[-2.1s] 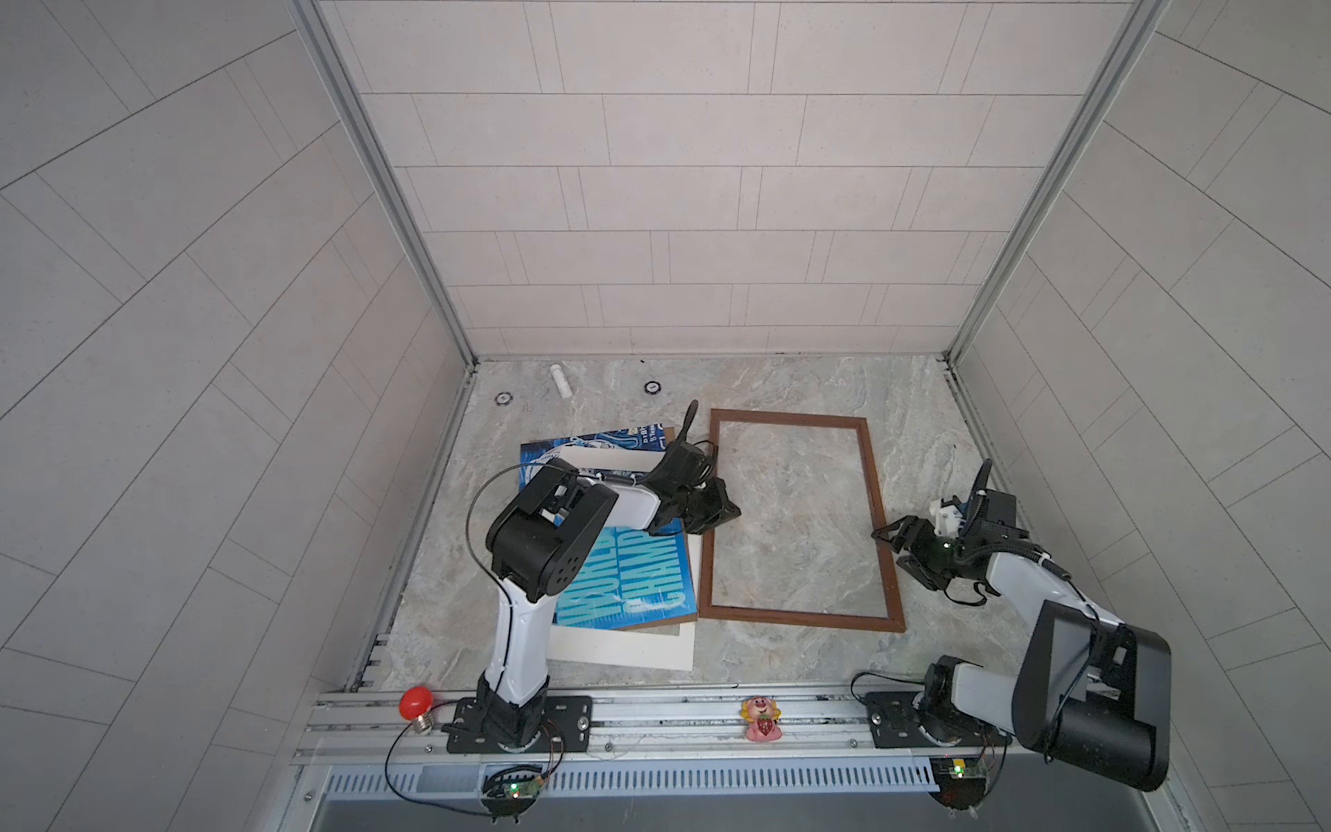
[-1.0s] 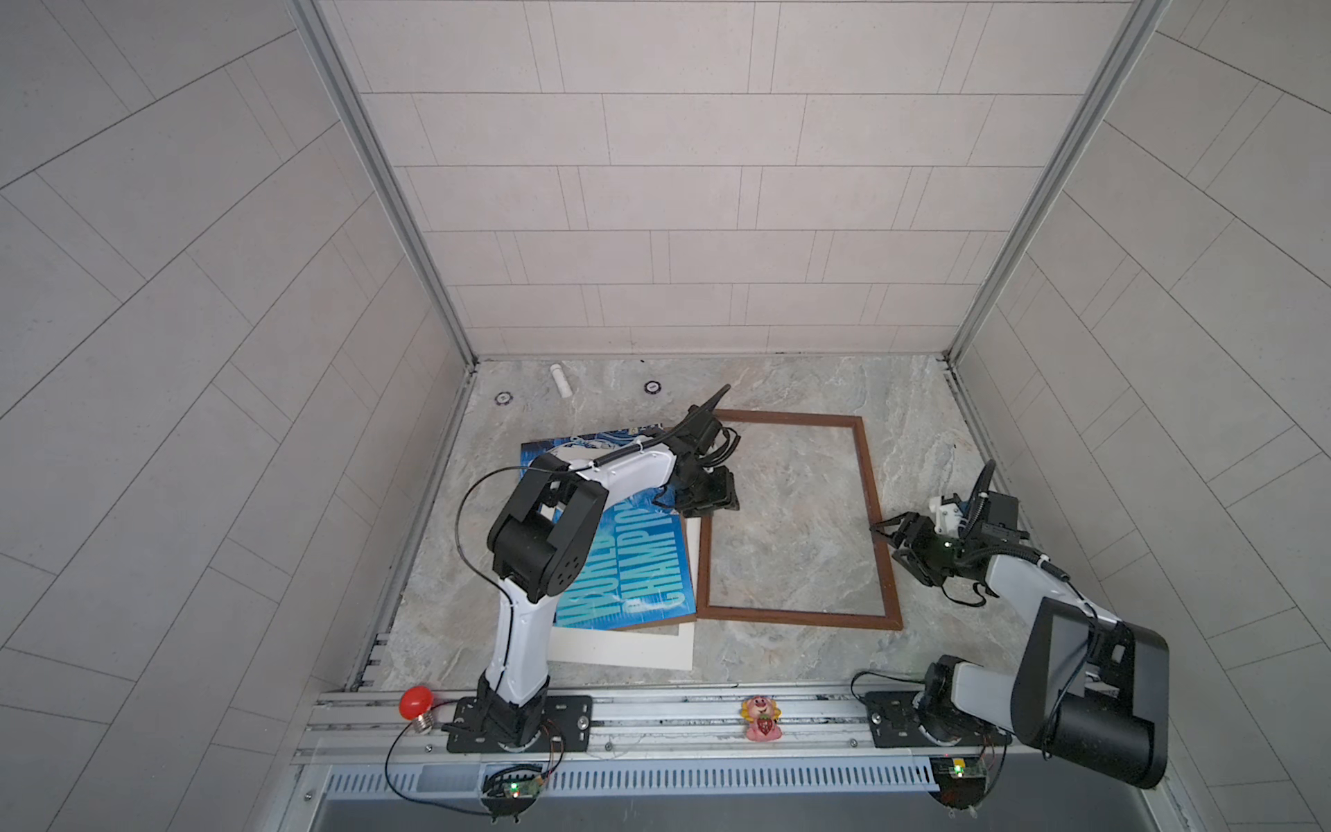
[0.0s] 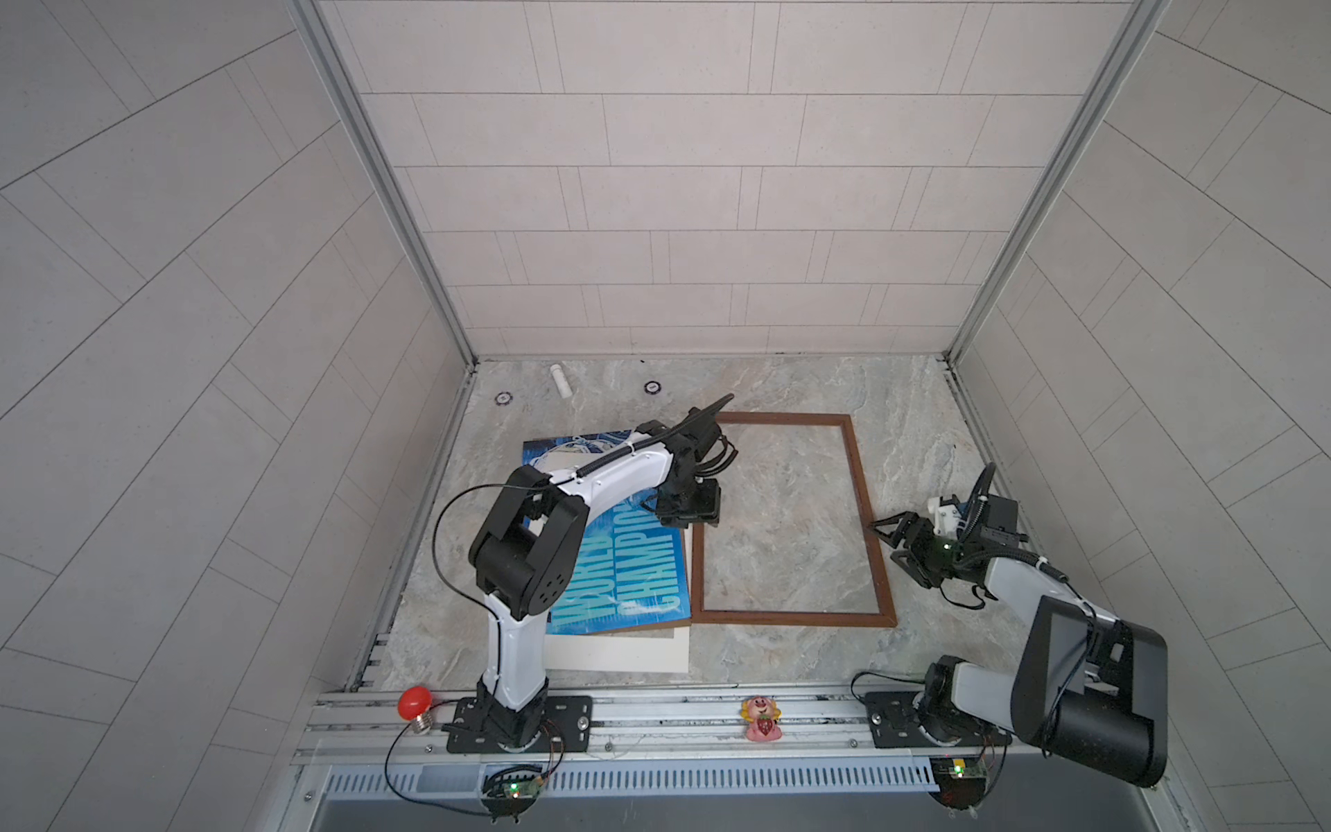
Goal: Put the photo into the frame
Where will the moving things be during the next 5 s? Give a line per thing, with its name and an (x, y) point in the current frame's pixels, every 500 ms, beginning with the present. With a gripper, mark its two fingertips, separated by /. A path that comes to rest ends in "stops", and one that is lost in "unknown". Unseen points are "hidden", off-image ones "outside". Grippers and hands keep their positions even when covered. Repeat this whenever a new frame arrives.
left gripper: (718, 522)/(663, 524) (724, 572)/(674, 569) (731, 582)/(679, 579) (735, 592)/(682, 589) (737, 630)/(683, 626) (738, 623)/(684, 623) (739, 613)/(685, 616) stops

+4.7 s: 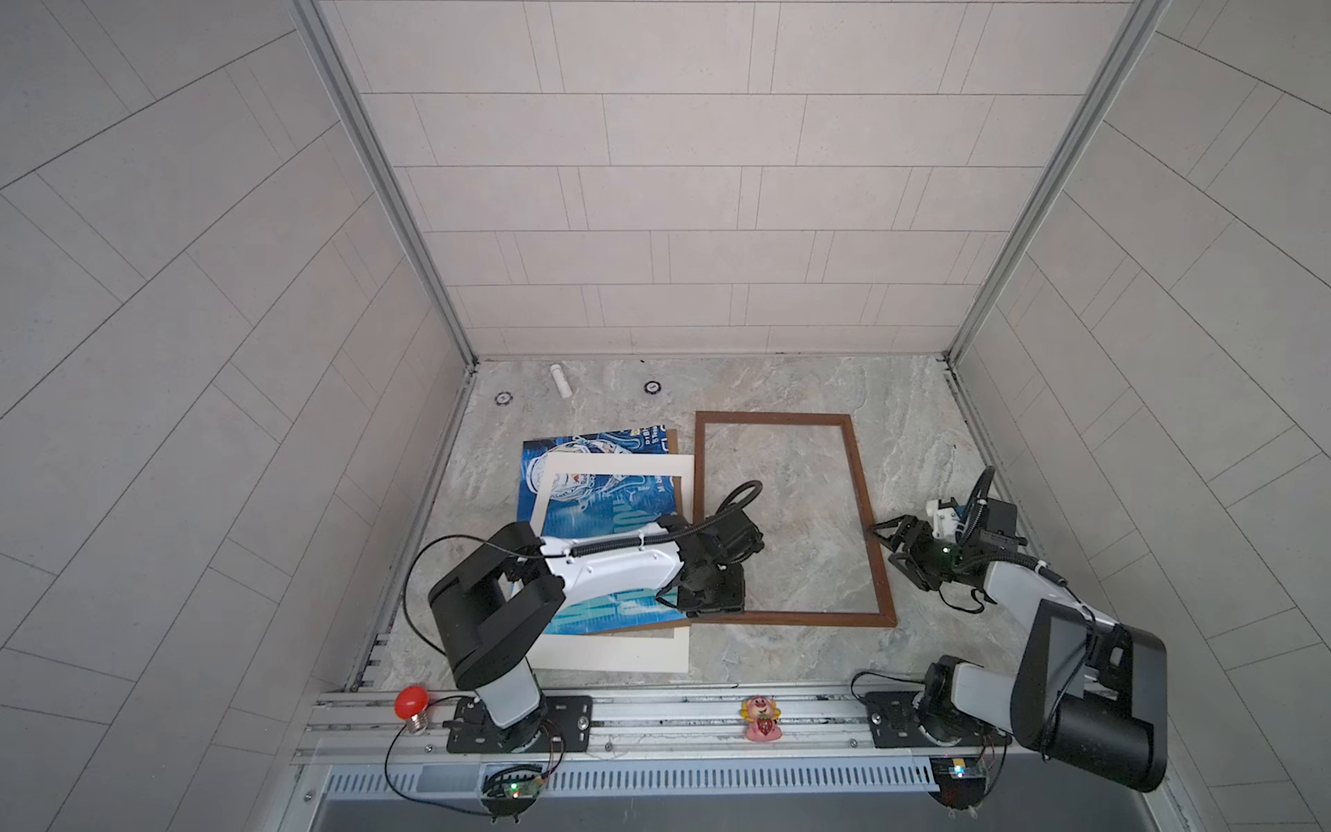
left gripper: (740, 612)/(688, 616) (738, 605)/(686, 607) (703, 539)/(649, 541) (699, 531)/(646, 534) (695, 523)/(643, 528) (685, 536)/(632, 543) (666, 580)/(611, 589) (653, 624)/(595, 636) (648, 636)/(591, 650) (647, 645)/(591, 661) (654, 645)/(597, 661)
right gripper: (869, 528)/(890, 557) (869, 528)/(890, 557) (876, 530)/(898, 557) (868, 526)/(890, 550) (860, 521)/(882, 543) (822, 536)/(844, 554) (741, 580)/(761, 593) (672, 622)/(693, 632) (672, 638)/(693, 645) stops

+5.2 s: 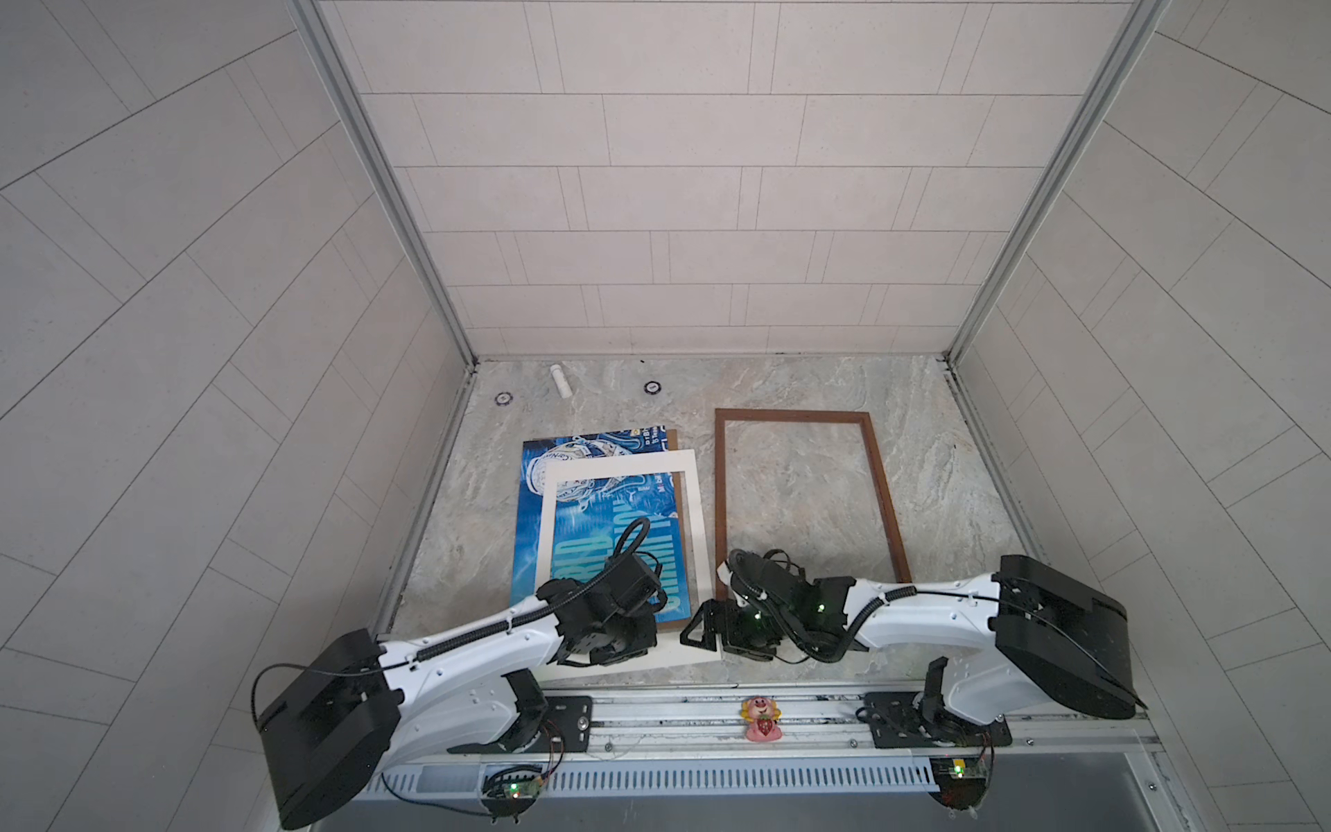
left gripper: (655, 645)/(597, 661) (659, 645)/(605, 664) (659, 646)/(604, 665) (658, 647)/(602, 666) (657, 646)/(601, 664) (660, 644)/(604, 663) (663, 643)/(609, 661) (663, 643)/(609, 661) (663, 643)/(609, 661) (665, 642)/(611, 661) (645, 599)/(590, 621)
right gripper: (680, 639)/(701, 647) (674, 630)/(699, 641) (690, 633)/(720, 645) (690, 636)/(727, 651) (685, 634)/(722, 653) (679, 622)/(711, 644) (671, 606)/(698, 631) (684, 619)/(719, 643) (693, 628)/(733, 652) (685, 625)/(723, 650) (675, 581)/(707, 601)

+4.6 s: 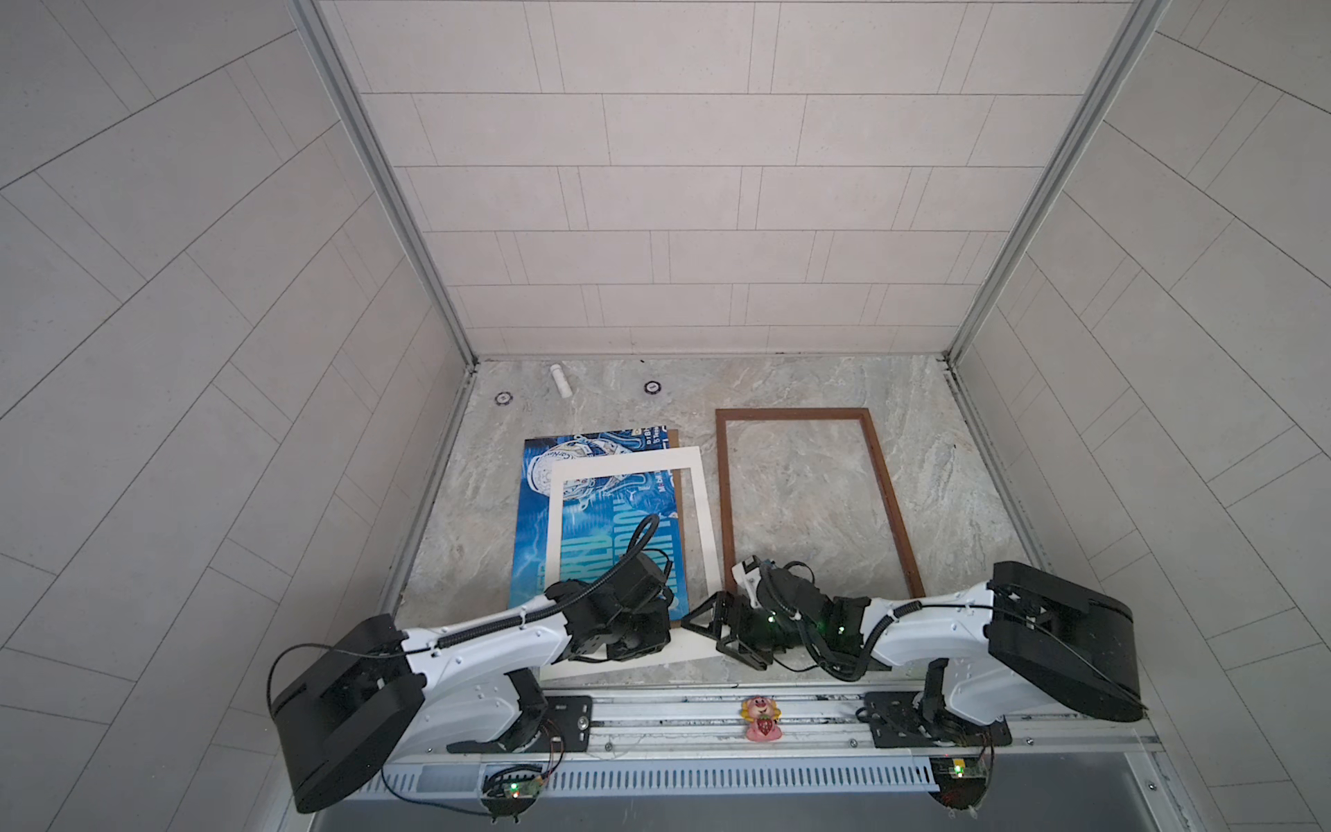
left gripper: (668, 641)/(613, 659) (636, 584)/(581, 608) (605, 528)/(549, 556) (585, 496)/(529, 521) (579, 495)/(525, 513) (576, 500)/(534, 512) (568, 503)/(546, 513) (562, 508)/(551, 516) (564, 506)/(550, 516) (576, 499)/(548, 518) (593, 495)/(557, 518)
right gripper: (680, 622)/(715, 647) (674, 566)/(704, 584) (668, 510)/(692, 522) (660, 476)/(682, 484) (663, 470)/(685, 473) (663, 469)/(691, 472) (655, 463)/(690, 474) (653, 452)/(678, 473) (653, 461)/(682, 477) stops

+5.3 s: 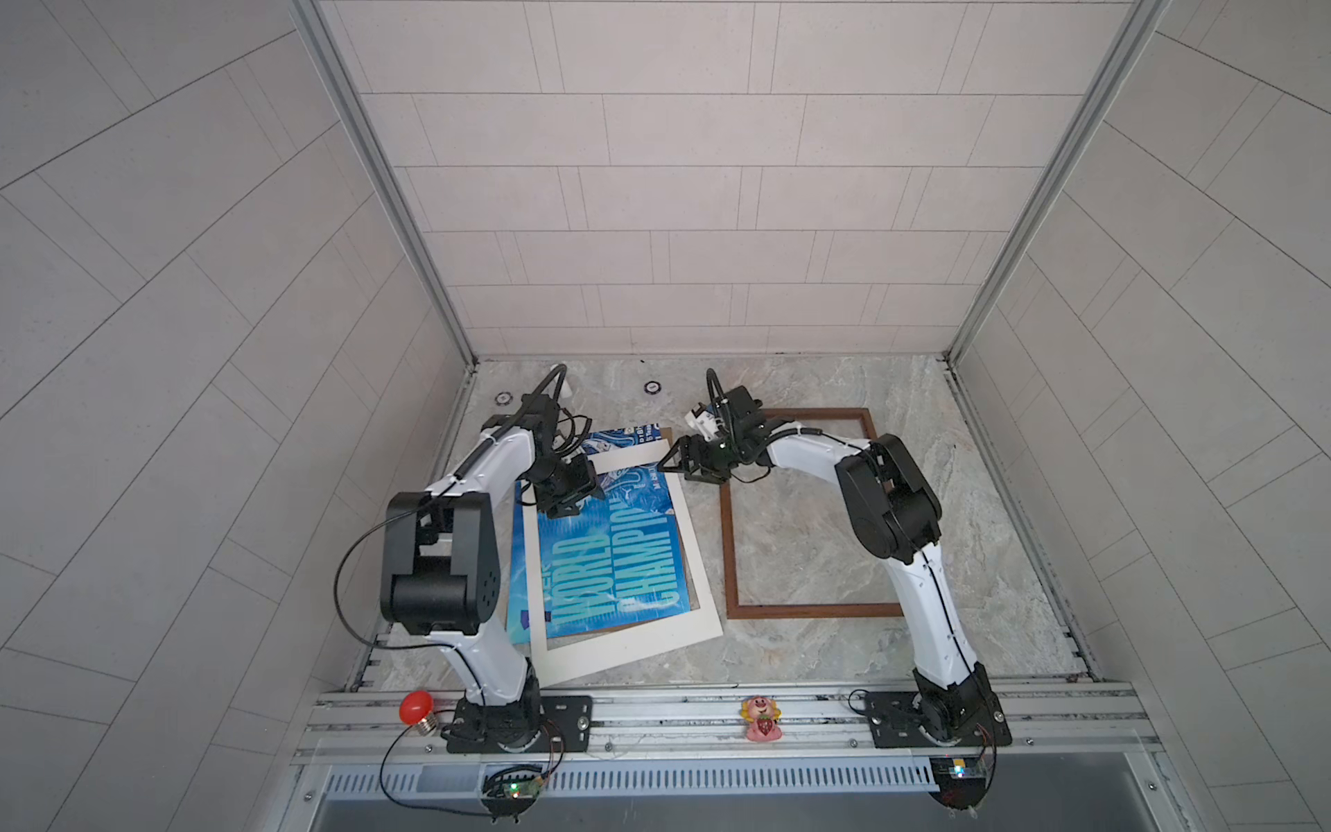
left gripper: (603, 493)/(564, 516) (557, 515)/(518, 538) (557, 537)/(520, 551) (555, 537)/(518, 551) (555, 537)/(518, 551) (555, 537)/(518, 551) (555, 537)/(518, 551) (555, 537)/(518, 551) (558, 536)/(520, 550) (564, 535)/(525, 549) (566, 498)/(525, 517)
right gripper: (659, 468)/(686, 478) (657, 468)/(686, 479) (657, 468)/(684, 481) (657, 466)/(678, 483) (661, 462)/(678, 483) (661, 475)/(680, 494) (659, 471)/(680, 489) (651, 469)/(672, 486) (638, 481)/(660, 491) (633, 499)/(650, 502) (646, 481)/(653, 485)

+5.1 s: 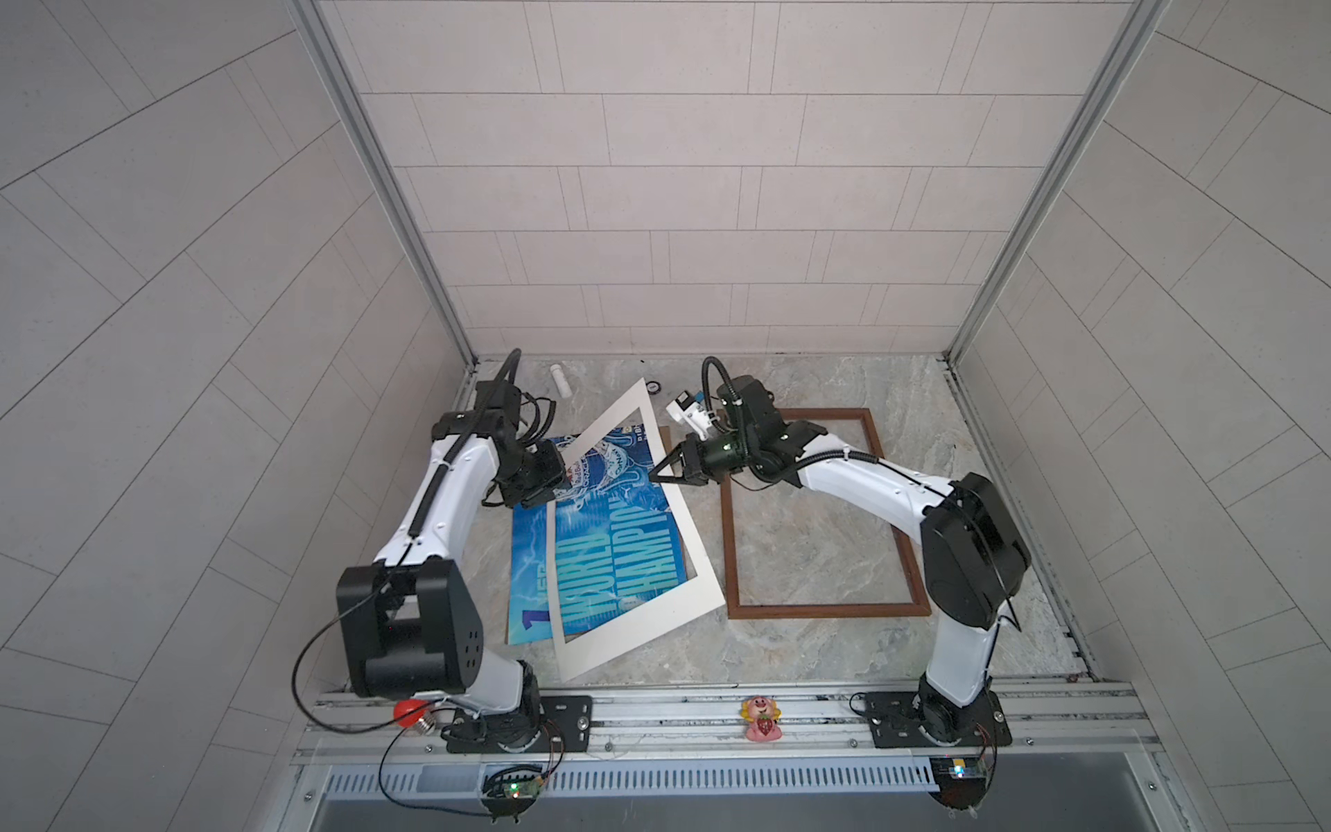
white mat board: (622, 530) (676, 462) (753, 482) (790, 496) (793, 505) (794, 512) (795, 513) (796, 508) (796, 498) (803, 499) (808, 504)
left gripper: (566, 485)/(524, 505) (568, 460)/(530, 487) (632, 484)/(584, 505) (676, 508)/(632, 524) (703, 531)/(675, 544) (727, 545)/(705, 557) (736, 539)/(711, 555) (736, 530)/(719, 542) (740, 515)/(731, 521) (744, 517)/(735, 523) (752, 527)/(742, 533)
right gripper: (649, 474)/(655, 478) (707, 426)/(711, 431) (787, 432)/(791, 436) (831, 448)/(835, 453) (844, 472)/(849, 478) (854, 489)/(860, 496) (855, 492)/(862, 499) (857, 492)/(869, 500) (871, 483)/(895, 495) (876, 500)/(903, 516) (875, 505)/(903, 522)

